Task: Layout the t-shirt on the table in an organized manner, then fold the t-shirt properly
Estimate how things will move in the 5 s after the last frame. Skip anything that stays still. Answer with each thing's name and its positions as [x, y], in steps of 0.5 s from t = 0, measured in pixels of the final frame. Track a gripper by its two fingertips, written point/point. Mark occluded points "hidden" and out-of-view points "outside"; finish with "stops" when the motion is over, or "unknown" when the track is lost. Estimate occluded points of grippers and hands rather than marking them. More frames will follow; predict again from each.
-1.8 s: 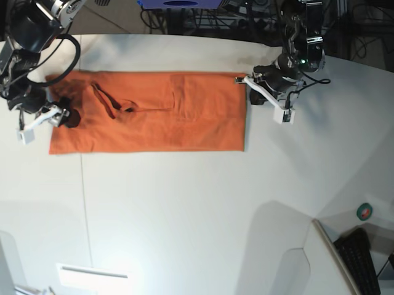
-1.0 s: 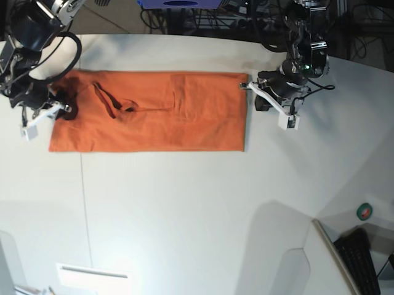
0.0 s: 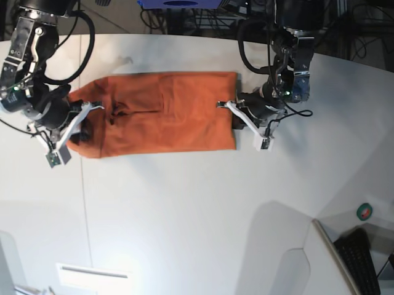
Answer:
orange t-shirt: [158, 114] [178, 113] [187, 113] [190, 113] stops
robot's left gripper: [234, 125]/[234, 125] [234, 124]/[234, 124] [241, 123]/[241, 123] [239, 124]/[239, 124] [240, 124]/[240, 124] [247, 115]/[247, 115] [315, 81]/[315, 81] [325, 79]/[325, 79] [325, 80]/[325, 80] [328, 81]/[328, 81] [330, 79]/[330, 79]
robot's right gripper: [89, 139]/[88, 139] [146, 135]/[145, 136] [195, 126]/[193, 127] [208, 134]/[206, 134] [217, 121]/[215, 122] [217, 127]/[216, 127] [213, 132]/[211, 132] [211, 125]/[209, 125] [226, 120]/[208, 124] [283, 115]/[266, 128] [197, 125]/[197, 125]

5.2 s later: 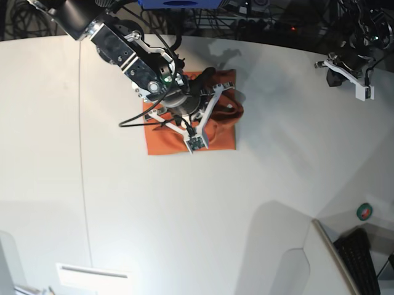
robot's left gripper: [331, 84]/[330, 84] [330, 82]/[330, 82] [332, 83]/[332, 83] [358, 84]/[358, 84] [358, 83]/[358, 84] [358, 84]/[358, 84] [364, 97]/[364, 97] [360, 105]/[360, 105] [367, 98]/[367, 98] [362, 96]/[362, 96] [293, 101]/[293, 101]
robot's right gripper: [204, 122]/[204, 122] [233, 162]/[232, 162] [188, 118]/[188, 118] [203, 82]/[185, 90] [209, 79]/[188, 88] [210, 87]/[209, 88] [245, 86]/[245, 86] [267, 78]/[261, 84] [214, 137]/[213, 137] [166, 115]/[165, 115] [152, 103]/[151, 103]

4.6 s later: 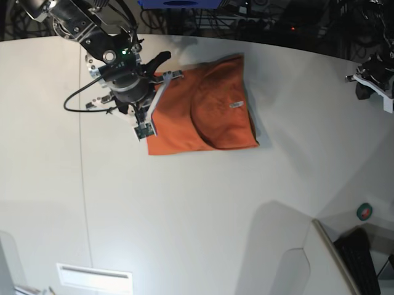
orange t-shirt: [198, 109] [198, 109] [197, 109] [197, 108] [197, 108] [196, 108] [195, 109] [191, 114] stops
robot's left gripper: [358, 97]/[358, 97] [292, 108]/[291, 108] [231, 115]/[230, 115] [255, 133]/[255, 133] [334, 110]/[333, 110] [260, 120]/[260, 120] [217, 110]/[217, 110] [217, 113]/[217, 113] [217, 115]/[216, 115] stops
robot's right gripper: [148, 115]/[147, 115] [140, 104]/[139, 104] [145, 87]/[144, 87] [156, 82]/[155, 82] [148, 83]/[148, 83] [155, 77]/[154, 77] [155, 84]/[154, 84] [115, 97]/[115, 97] [129, 125]/[128, 125] [139, 102]/[138, 103] [141, 110]/[140, 110]

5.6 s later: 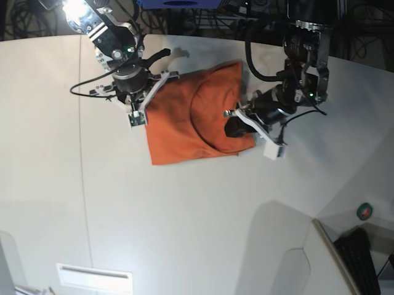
orange t-shirt: [196, 116] [196, 116] [195, 115] [194, 114] [179, 99] [166, 97] [160, 93] stops
robot's left gripper: [228, 132]/[228, 132] [244, 101]/[217, 99] [233, 110]/[210, 111] [220, 117]/[218, 115] [191, 119]/[191, 116] [172, 120]/[173, 117] [163, 117]/[164, 113] [163, 121]/[164, 115] [152, 159]/[157, 123] [193, 146]/[193, 146] [236, 66]/[236, 66]
robot's right gripper: [143, 112]/[142, 112] [136, 105]/[135, 105] [136, 104]/[135, 104] [96, 110]/[96, 110] [63, 103]/[62, 103] [65, 96]/[65, 96] [65, 98]/[64, 98] [65, 101]/[64, 100] [66, 100]/[65, 100] [46, 108]/[45, 108] [33, 77]/[32, 77]

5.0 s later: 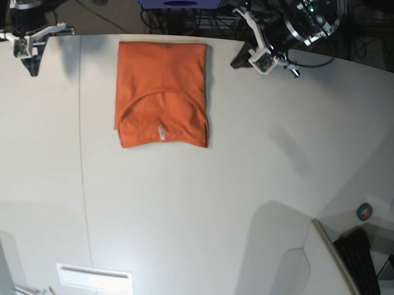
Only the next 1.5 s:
robot's left gripper: [236, 66]/[236, 66] outside outside outside
robot's right gripper: [33, 77]/[32, 77] outside outside outside

